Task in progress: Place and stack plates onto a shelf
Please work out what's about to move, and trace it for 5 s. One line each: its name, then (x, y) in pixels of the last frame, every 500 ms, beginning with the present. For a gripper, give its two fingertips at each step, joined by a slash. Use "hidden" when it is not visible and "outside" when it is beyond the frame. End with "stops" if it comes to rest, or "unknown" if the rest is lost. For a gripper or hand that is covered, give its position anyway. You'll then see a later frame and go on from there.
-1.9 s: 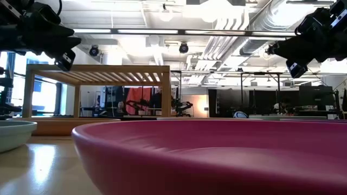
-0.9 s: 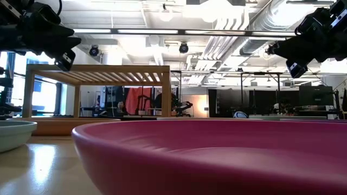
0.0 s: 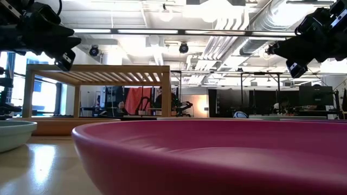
robot's left gripper: (80, 40)/(74, 34) (80, 40)/(74, 34) (79, 41)/(74, 33) (78, 42)/(75, 32) (82, 44)/(80, 35) outside outside outside outside outside (93, 5)/outside
robot's right gripper: (277, 47)/(274, 51) (277, 46)/(274, 51) (277, 47)/(274, 51) (277, 47)/(274, 51) (277, 46)/(274, 51) (277, 12)/(273, 17) outside outside (256, 8)/(258, 10) (253, 46)/(256, 47) (251, 78)/(255, 78)

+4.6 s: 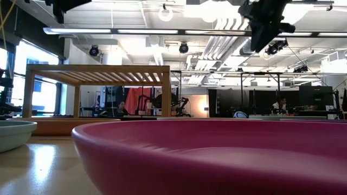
pale green plate: (288, 122) (288, 122) (288, 122) (288, 122) (288, 122) (289, 122) (290, 120) (274, 106) (244, 80) (208, 52) (178, 37)
robot's left gripper: outside (93, 4)/outside (93, 7)/(92, 2) stops
robot's right gripper: (251, 52)/(254, 53) (253, 83)/(256, 82) (259, 103)/(262, 102) (264, 119)/(267, 117) (263, 118)/(266, 117) (267, 123)/(270, 122) (268, 121)/(268, 121) (252, 100)/(252, 100) (227, 71)/(227, 71) (199, 41)/(199, 41) (178, 29)/(178, 29)

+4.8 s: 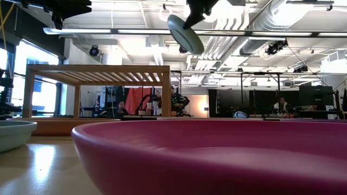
pale green plate: (185, 35) (168, 41) (150, 47) (149, 56) (148, 61) (147, 63) (146, 63) stops
robot's left gripper: (92, 9)/(92, 4) (92, 15)/(92, 10) (90, 24)/(91, 18) (90, 24)/(90, 18) (90, 25)/(90, 19) (90, 25)/(90, 19) stops
robot's right gripper: (183, 28)/(183, 28) (168, 34)/(168, 34) (162, 47)/(162, 47) (163, 57)/(163, 57) (164, 62)/(164, 62) (162, 64)/(162, 64) (160, 62)/(160, 62) (160, 62)/(160, 62) (161, 63)/(159, 61) (162, 59)/(160, 58) (164, 59)/(162, 57)

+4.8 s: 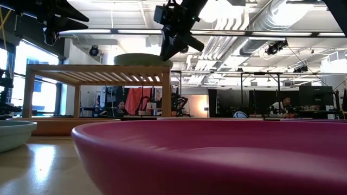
light pink plate: (210, 126) (210, 126) (210, 126) (210, 126) (210, 126) (210, 126) (210, 126) (210, 126) (204, 125) (199, 124) (199, 126)
robot's left gripper: (89, 27)/(90, 22) (89, 27)/(90, 22) (89, 26)/(89, 21) (89, 14)/(87, 6) (80, 29)/(80, 19) (98, 19)/(98, 8) (110, 32)/(112, 21) (113, 43)/(116, 33) stops
robot's right gripper: (163, 60)/(161, 58) (164, 55)/(162, 53) (167, 51)/(165, 49) (178, 28)/(178, 28) (199, 26)/(200, 28) (235, 39)/(235, 41) (250, 69)/(247, 71) (259, 102)/(252, 102) (254, 121)/(248, 120) (246, 116)/(239, 115) (239, 118)/(233, 116)

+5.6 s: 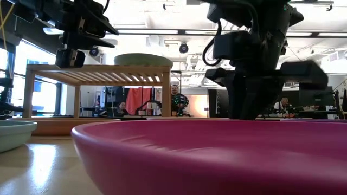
light pink plate: (198, 126) (198, 126) (201, 113) (202, 91) (207, 69) (203, 37) (175, 14) (158, 17) (146, 26) (145, 45) (143, 55)
robot's right gripper: (239, 127)/(233, 126) (234, 127)/(233, 127) (232, 106)/(232, 106) (230, 66)/(230, 66) (239, 42)/(239, 42) (224, 10)/(224, 10) outside outside (153, 16)/(153, 16) (153, 38)/(153, 38) (154, 51)/(154, 51)

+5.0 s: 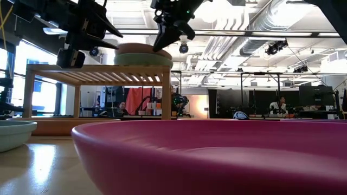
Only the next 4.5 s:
robot's left gripper: (118, 47)/(122, 38) (118, 47)/(121, 38) (118, 48)/(121, 38) (117, 48)/(121, 39) (119, 39)/(123, 29) outside outside (130, 12)/outside (148, 52)/(151, 40) (158, 75)/(162, 63)
robot's right gripper: (154, 51)/(154, 51) (155, 52)/(155, 52) (154, 51)/(153, 50) (155, 46)/(153, 44) (170, 19)/(169, 19) (182, 4)/(182, 5) outside outside outside outside

